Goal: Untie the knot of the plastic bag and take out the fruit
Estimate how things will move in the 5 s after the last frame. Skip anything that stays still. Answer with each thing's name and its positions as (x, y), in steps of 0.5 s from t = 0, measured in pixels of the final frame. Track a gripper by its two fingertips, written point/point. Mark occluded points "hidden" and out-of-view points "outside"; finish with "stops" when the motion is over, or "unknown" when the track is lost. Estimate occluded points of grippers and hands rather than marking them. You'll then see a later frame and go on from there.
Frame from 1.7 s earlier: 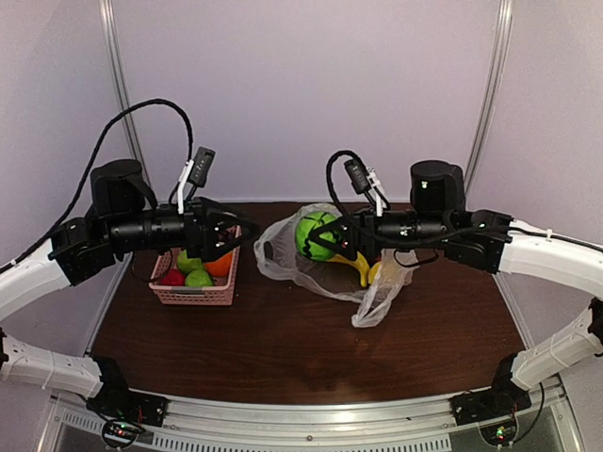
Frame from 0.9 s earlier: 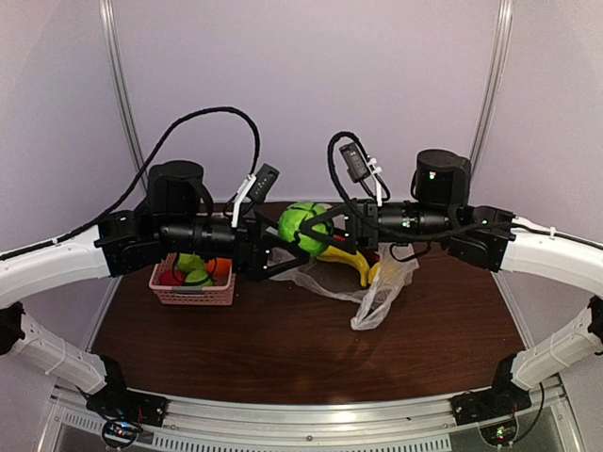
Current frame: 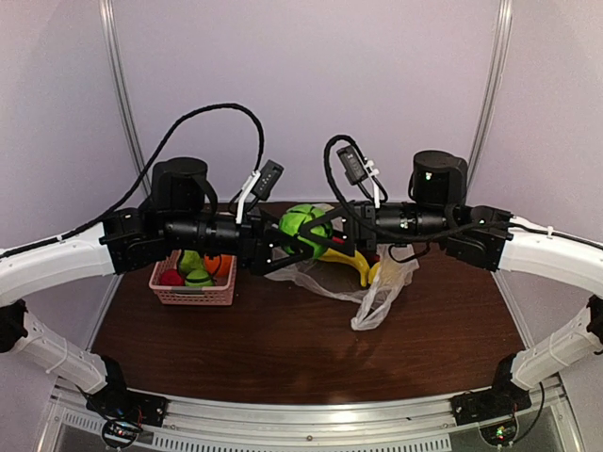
small green striped watermelon: (305, 232) (299, 233) (219, 194) (191, 207) (215, 213) (223, 224) stops
robot's left gripper: (302, 237)/(312, 252) (298, 235)/(310, 249) (210, 196)/(230, 199) (180, 220)/(203, 216) (204, 224)/(225, 219) (212, 234)/(233, 229) (212, 236)/(234, 231) (208, 235)/(234, 230) (181, 206)/(211, 201) (226, 224)/(250, 229) (243, 251)/(261, 253)
robot's right gripper: (300, 230)/(310, 224) (314, 216)/(331, 208) (352, 192)/(375, 186) (355, 200)/(381, 194) (355, 208)/(382, 201) (355, 206)/(385, 199) (356, 200)/(387, 195) (357, 197)/(389, 192) (357, 204)/(389, 198) (359, 218)/(390, 210) (352, 229)/(379, 220)

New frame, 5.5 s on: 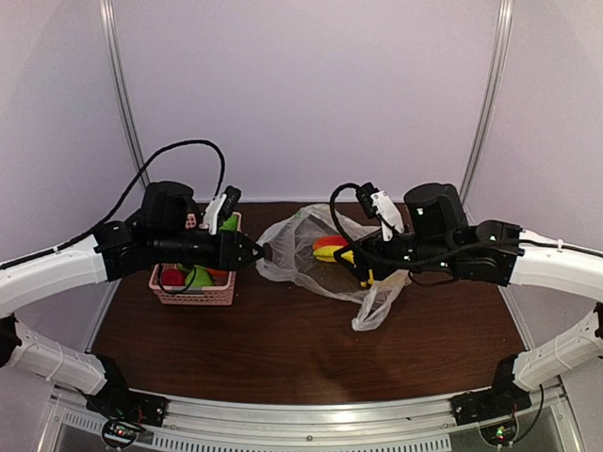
yellow lemon: (383, 274) (383, 274) hidden (383, 275) (384, 275) (382, 266) (374, 259) (370, 259) hidden hidden hidden
translucent plastic bag: (336, 261) (336, 261) (336, 261) (336, 257) (336, 252) stops
robot's right gripper: (335, 256)/(360, 244) (320, 266)/(337, 252) (323, 286)/(333, 272) (335, 274)/(347, 261) (338, 259)/(353, 248) (335, 259)/(352, 250) (334, 247)/(357, 237) (338, 261)/(359, 250) (344, 267)/(364, 257) (350, 265)/(356, 262) (353, 263)/(359, 259)

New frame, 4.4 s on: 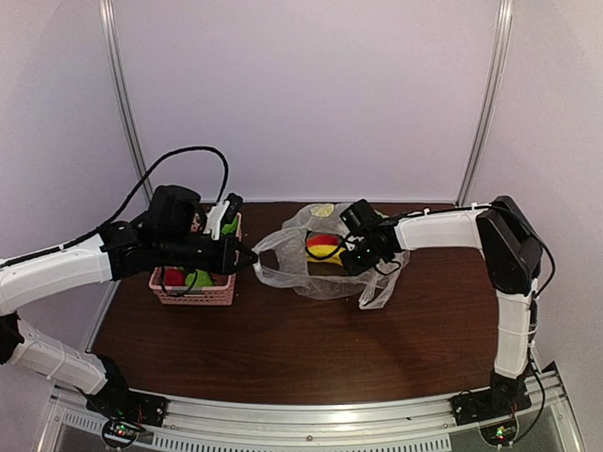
yellow banana bunch: (334, 257) (335, 255) (336, 252) (346, 247) (354, 245) (351, 259) (345, 273) (317, 281) (298, 247) (305, 206) (299, 195)
yellow lemon: hidden hidden (381, 266) (377, 269) (375, 277) (371, 289) (364, 292) hidden (362, 289) stops
translucent plastic bag: (333, 253) (334, 252) (336, 251) (339, 251) (340, 254) (335, 261) (328, 263) (330, 265) (332, 270) (329, 278) (330, 283)
red-orange mango: (322, 245) hidden hidden hidden hidden (308, 300) (302, 297) hidden (305, 285) stops
dark red apple: hidden hidden hidden hidden (348, 274) (340, 282) (332, 282) (331, 277) stops
robot's left gripper: (256, 259)/(256, 259) (257, 259)/(257, 259) (261, 252)/(261, 252) (253, 244)/(254, 244) (254, 245)/(254, 245) (246, 235)/(246, 235) (234, 233)/(234, 233) (245, 236)/(245, 236) (254, 240)/(254, 240) (222, 212)/(245, 216) (260, 204)/(271, 222)
robot's right gripper: (349, 266)/(357, 262) (351, 264)/(357, 260) (354, 263)/(360, 259) (375, 262)/(382, 258) (369, 261)/(375, 257) (373, 274)/(379, 269) (369, 280)/(375, 274) (346, 287)/(351, 281) (315, 272)/(320, 267) (334, 227)/(340, 224) (323, 223)/(328, 221)

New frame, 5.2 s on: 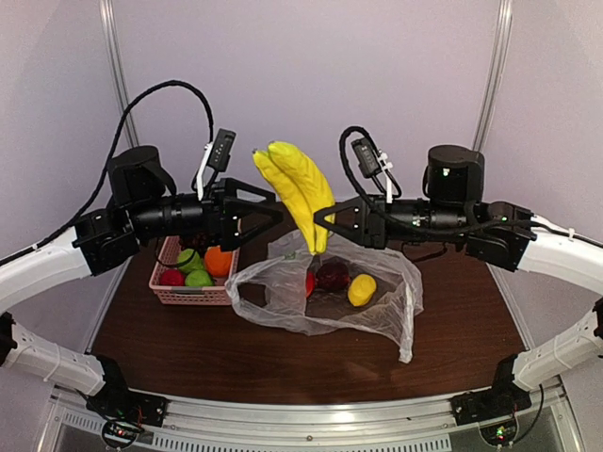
yellow banana bunch: (297, 191) (294, 187) (291, 183) (265, 179) (185, 224) (176, 234) (176, 243) stops
robot's left gripper: (274, 198)/(282, 215) (280, 187)/(282, 196) (285, 188)/(286, 194) (240, 181)/(246, 182) (168, 226)/(178, 228) (162, 229)/(172, 233) (160, 235)/(177, 241) (153, 218)/(181, 226) (214, 230)/(232, 238) (259, 271)/(271, 281) (274, 280)/(274, 280)
robot's right gripper: (317, 218)/(320, 216) (313, 215)/(315, 214) (312, 215)/(314, 215) (337, 206)/(357, 203) (362, 209)/(388, 204) (363, 215)/(389, 210) (361, 217)/(388, 211) (361, 221)/(388, 213) (357, 248)/(381, 229) (334, 285)/(354, 264) (322, 326)/(337, 306)

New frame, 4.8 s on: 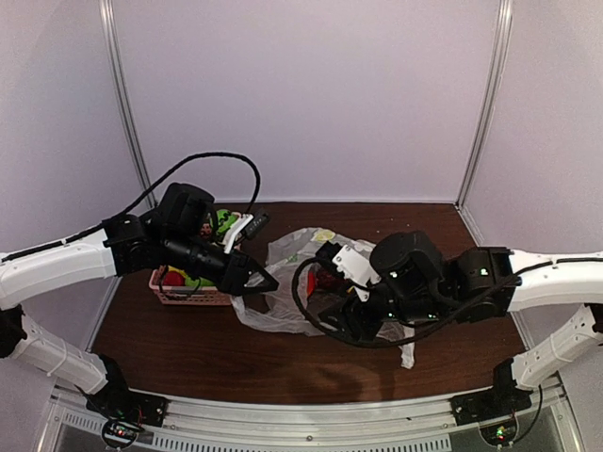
yellow lemon: (362, 289) hidden hidden hidden hidden hidden hidden (331, 264) (330, 267) (331, 266) hidden
translucent plastic bag: (331, 285) (326, 283) (320, 280) (318, 275) (316, 270) (312, 267) (307, 263) (304, 261) stops
red-orange mango: (303, 285) (303, 285) (302, 285) (299, 286) (296, 287) (291, 287) (283, 288) (278, 289) (279, 289) (282, 288) (284, 291)
dark red apple: (332, 276) (331, 275) (330, 275) (326, 273) (323, 272) (317, 270) (310, 267) (304, 266) (305, 268) (303, 267) (298, 267)
robot's left gripper: (271, 283)/(276, 286) (272, 276)/(272, 276) (272, 276)/(272, 276) (272, 275)/(272, 275) (272, 276)/(272, 276) (272, 276)/(272, 276) (275, 276)/(275, 276) (276, 258)/(276, 258) (276, 247)/(276, 247) (273, 268)/(273, 268) (272, 276)/(272, 276)
robot's right gripper: (320, 316)/(339, 294) (331, 329)/(345, 310) (338, 293)/(356, 282) (324, 278)/(348, 267) (330, 277)/(356, 268) (336, 285)/(363, 277) (322, 273)/(351, 268) (299, 280)/(322, 274) (306, 289)/(328, 281) (306, 262)/(334, 256) (306, 255)/(333, 252)

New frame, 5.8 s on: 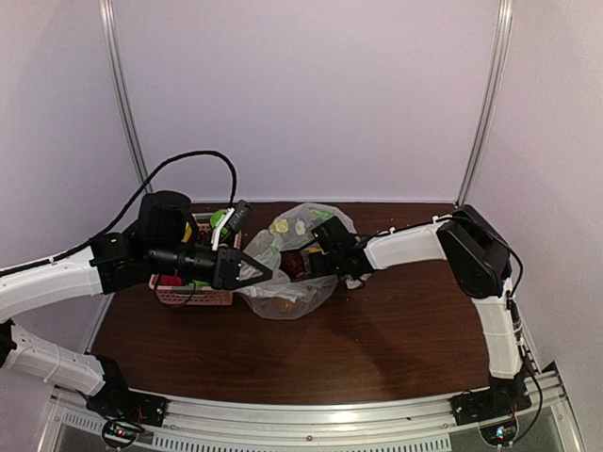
yellow lemon: (318, 258) (321, 257) (324, 256) (342, 239) (331, 236) (311, 237) (276, 239) (234, 241) (192, 243) (185, 256) (184, 260)
red-orange mango: (284, 295) (282, 287) (281, 280) (283, 278) (286, 280) stops
robot's left gripper: (271, 275)/(271, 275) (272, 274)/(272, 274) (281, 251)/(281, 251) (272, 244)/(288, 244) (243, 200)/(260, 198) (290, 231)/(305, 230) (305, 233)/(313, 231) (251, 197)/(261, 192) (180, 237)/(196, 233) (176, 251)/(193, 248) (172, 253)/(194, 250)
robot's right gripper: (315, 265)/(334, 262) (319, 256)/(335, 252) (319, 277)/(332, 267) (340, 262)/(354, 251) (328, 258)/(343, 244) (306, 266)/(322, 251) (301, 267)/(321, 247) (320, 250)/(358, 225) (327, 247)/(367, 225) (330, 251)/(370, 230) (336, 250)/(376, 231)

